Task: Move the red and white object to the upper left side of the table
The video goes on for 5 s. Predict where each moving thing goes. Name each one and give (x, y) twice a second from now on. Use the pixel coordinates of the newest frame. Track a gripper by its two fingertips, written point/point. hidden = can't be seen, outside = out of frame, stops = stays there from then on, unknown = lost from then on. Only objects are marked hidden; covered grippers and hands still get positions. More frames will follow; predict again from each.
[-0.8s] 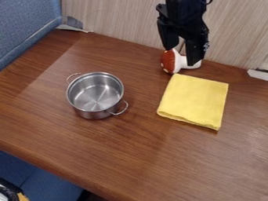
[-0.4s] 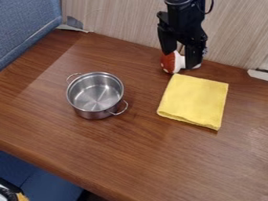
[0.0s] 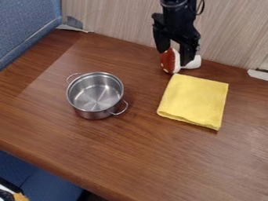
red and white toy mushroom: (178, 61) (179, 57) (179, 53) (177, 49) (153, 22) (117, 9) (87, 24) (84, 37) (92, 42) (96, 45) (98, 47)
black robot gripper: (163, 52)/(184, 65) (161, 62)/(177, 72) (160, 68)/(171, 76) (158, 63)/(168, 70) (133, 36)/(143, 43) (97, 22)/(107, 29) (70, 38)/(80, 44) (69, 51)/(79, 56) (71, 52)/(86, 59) (68, 46)/(88, 56) (63, 28)/(85, 41)

